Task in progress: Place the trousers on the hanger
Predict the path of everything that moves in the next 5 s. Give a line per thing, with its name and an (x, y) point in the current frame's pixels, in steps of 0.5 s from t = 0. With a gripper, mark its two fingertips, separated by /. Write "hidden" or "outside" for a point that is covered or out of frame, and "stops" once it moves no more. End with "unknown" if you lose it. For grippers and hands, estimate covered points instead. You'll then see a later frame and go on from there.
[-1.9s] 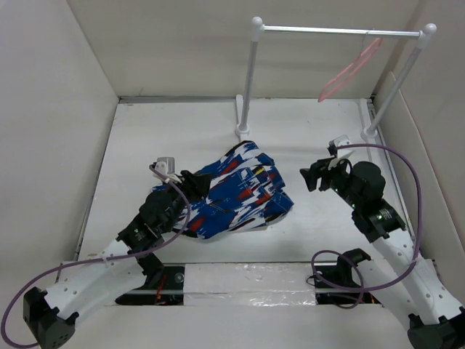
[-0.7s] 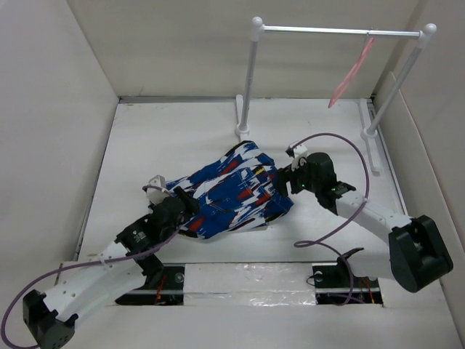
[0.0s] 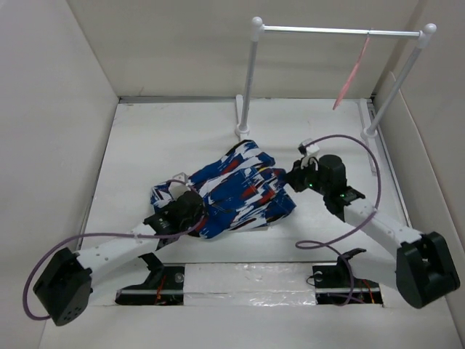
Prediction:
blue patterned trousers: (231, 194) (266, 189) (264, 189) (263, 187) (260, 183) (265, 204) (271, 214) (272, 211) stops
robot's left gripper: (201, 206)/(204, 205) (240, 176)/(255, 175) (195, 205)/(208, 197) (190, 220)/(204, 211) (188, 178)/(189, 178) (134, 157)/(145, 151) (203, 172)/(215, 169) (180, 181)/(193, 176) (140, 149)/(152, 144) (130, 153)/(143, 148) (136, 158)/(150, 152)
robot's right gripper: (284, 175)/(285, 174) (337, 174)/(338, 174) (333, 178)/(334, 179) (331, 177)/(331, 177) (336, 175)/(337, 175) (381, 178)/(382, 178) (358, 170)/(358, 171) (326, 158)/(341, 156) (197, 214)/(197, 212) (174, 255)/(179, 237) (172, 256)/(176, 243)

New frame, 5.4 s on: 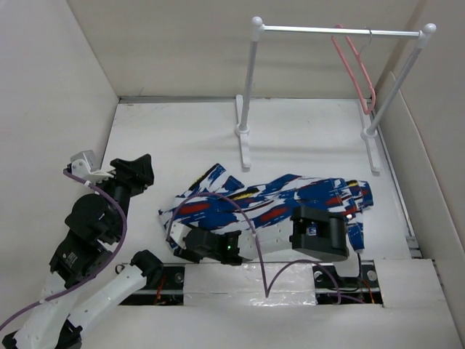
blue patterned trousers: (269, 211) (262, 211) (254, 212) (255, 217) (259, 220) (260, 220) (260, 220) (260, 220) (259, 219) (255, 218) (252, 217)
robot's left gripper: (134, 159)/(148, 153) (130, 158)/(143, 152) (145, 154)/(158, 149) (172, 156)/(182, 154) (238, 197)/(241, 198) (266, 206)/(271, 208) (270, 209)/(276, 212) (265, 215)/(270, 218) (237, 178)/(237, 178) (145, 152)/(145, 152) (115, 132)/(115, 132)
robot's right gripper: (186, 248)/(192, 233) (188, 231)/(188, 231) (214, 172)/(214, 172) (232, 160)/(234, 158) (257, 146)/(257, 146) (304, 163)/(304, 163) (306, 171)/(311, 169) (305, 173)/(310, 171) (302, 180)/(306, 178) (295, 178)/(300, 175) (293, 181)/(301, 176)

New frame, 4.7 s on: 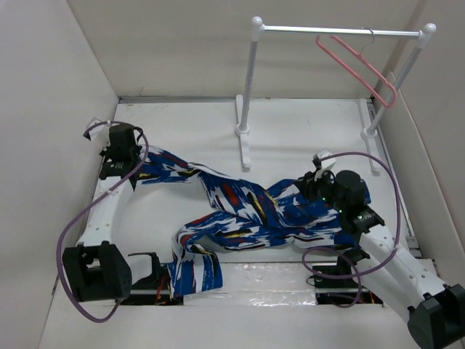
blue patterned trousers: (253, 217) (251, 217) (250, 216) (249, 216) (248, 215) (248, 215) (248, 215) (248, 210) (248, 198) stops
robot's left gripper: (126, 148)/(126, 148) (112, 131)/(112, 131) (102, 140)/(102, 140) (108, 136)/(108, 136) (108, 137)/(108, 137) (105, 137)/(105, 137) (106, 139)/(106, 139) (103, 140)/(103, 140) (97, 140)/(97, 140) (97, 129)/(97, 129) (112, 129)/(114, 126)
robot's right gripper: (293, 181)/(297, 178) (307, 178)/(307, 178) (352, 187)/(368, 197) (363, 197)/(372, 206) (369, 182)/(369, 182) (359, 181)/(372, 190) (351, 190)/(362, 199) (358, 176)/(359, 177) (361, 153)/(362, 154) (352, 147)/(368, 158) (276, 181)/(276, 181)

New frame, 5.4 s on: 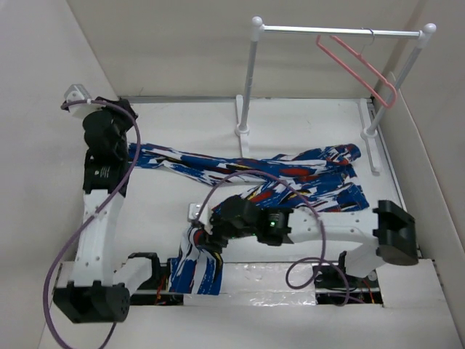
blue patterned trousers: (250, 195) (250, 195) (250, 195) (251, 194) (254, 189) (257, 184) stops
robot's left gripper: (125, 100)/(125, 100) (117, 121)/(123, 118) (116, 124)/(123, 121) (117, 124)/(123, 122) (118, 122)/(125, 119) (136, 141)/(141, 138) (150, 151)/(155, 148) (126, 159)/(129, 157) (107, 170)/(111, 164) (111, 166)/(114, 160) (122, 154)/(122, 154)
robot's right gripper: (198, 244)/(199, 228) (175, 277)/(167, 256) (180, 284)/(172, 270) (181, 279)/(181, 279) (195, 161)/(195, 161) (221, 190)/(221, 190) (209, 220)/(209, 220) (220, 203)/(225, 189) (239, 199)/(241, 193) (246, 195)/(250, 187) (250, 190)/(254, 184)

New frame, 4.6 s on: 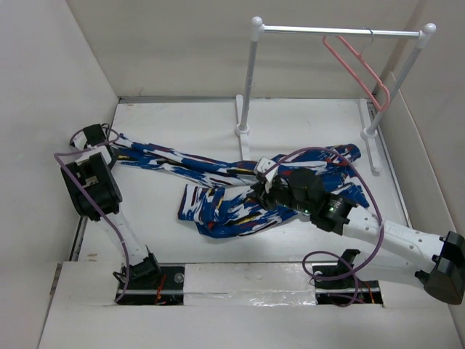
robot's left gripper: (113, 162)/(115, 159) (122, 143)/(122, 143) (105, 132)/(105, 132) (109, 114)/(109, 114) (109, 146)/(117, 136) (259, 149)/(259, 149) (290, 197)/(304, 204) (297, 199)/(311, 207) (302, 203)/(314, 211) (309, 207)/(318, 215) (304, 232)/(304, 232)
robot's right gripper: (246, 195)/(250, 188) (254, 189)/(258, 183) (272, 183)/(277, 178) (282, 176)/(283, 175) (304, 172)/(318, 167) (345, 173)/(345, 173) (357, 170)/(367, 176) (354, 162)/(365, 170) (351, 151)/(360, 159) (355, 147)/(355, 147) (367, 141)/(367, 141)

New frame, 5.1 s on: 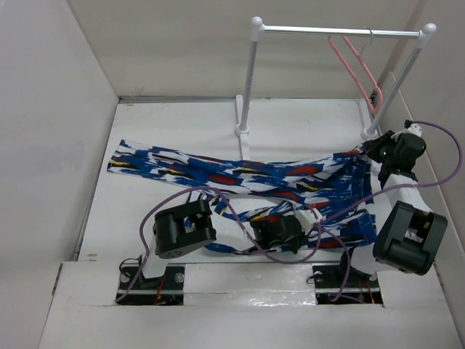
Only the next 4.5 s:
blue patterned trousers: (263, 192) (263, 195) (263, 195) (263, 195) (263, 195) (262, 195) (258, 195) (250, 195) (243, 194) (239, 189)
robot's left gripper: (306, 240)/(306, 240) (303, 235)/(313, 248) (260, 178)/(274, 183) (201, 172)/(202, 172) (186, 199)/(197, 195) (196, 194)/(196, 194) (162, 171)/(162, 171) (113, 176)/(113, 176) (85, 185)/(85, 185) (89, 186)/(89, 186)
robot's right gripper: (368, 142)/(368, 142) (363, 138)/(377, 148) (351, 139)/(351, 139) (266, 177)/(266, 177) (246, 183)/(247, 182) (253, 182)/(254, 181) (277, 188)/(288, 183) (330, 189)/(343, 192) (342, 194)/(361, 203) (342, 178)/(343, 179)

